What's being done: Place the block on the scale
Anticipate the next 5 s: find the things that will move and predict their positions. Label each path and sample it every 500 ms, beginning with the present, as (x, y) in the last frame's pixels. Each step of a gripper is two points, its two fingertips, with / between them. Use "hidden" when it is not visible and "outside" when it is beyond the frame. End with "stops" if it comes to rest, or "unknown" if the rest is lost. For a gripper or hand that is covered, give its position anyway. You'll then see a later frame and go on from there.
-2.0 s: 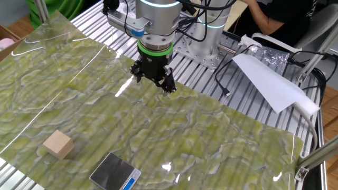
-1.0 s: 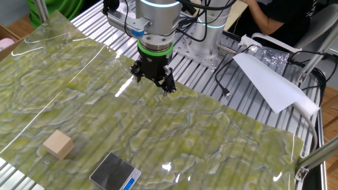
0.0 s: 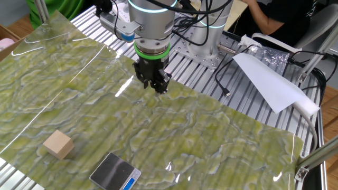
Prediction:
gripper: (157, 95)/(146, 87) (152, 91)/(152, 91) (152, 91)/(152, 91) (152, 91)/(152, 91) (153, 90)/(153, 90) (153, 91)/(153, 91) (153, 91)/(153, 91) (147, 91)/(147, 91) (135, 93)/(135, 93) (124, 98)/(124, 98) (111, 103)/(111, 103)

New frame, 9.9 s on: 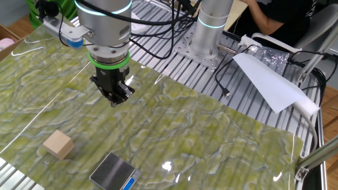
gripper: (113, 106)/(113, 106) (113, 106)/(113, 106) (112, 108)/(112, 108) (110, 111)/(110, 111) (103, 118)/(103, 118) (82, 123)/(82, 123) (63, 127)/(63, 127) (52, 128)/(52, 128) stops

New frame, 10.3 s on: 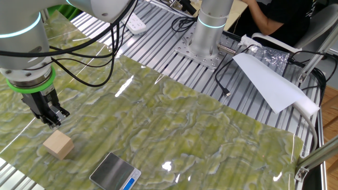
gripper: (54, 127)/(54, 127) (53, 128)/(53, 128) (54, 127)/(54, 127) (54, 127)/(54, 127) (53, 127)/(53, 127) (54, 126)/(54, 126) (53, 128)/(53, 128) (55, 126)/(55, 126) (52, 126)/(52, 126) (46, 123)/(46, 123) (51, 120)/(49, 119)

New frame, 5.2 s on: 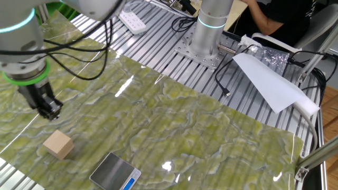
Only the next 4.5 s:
gripper: (52, 120)/(48, 117) (44, 124)/(43, 123) (47, 121)/(47, 121) (44, 123)/(44, 123) (49, 123)/(44, 120) (48, 124)/(43, 121) (53, 124)/(46, 118) (56, 132)/(42, 121) (58, 133)/(44, 122) (60, 139)/(47, 128)

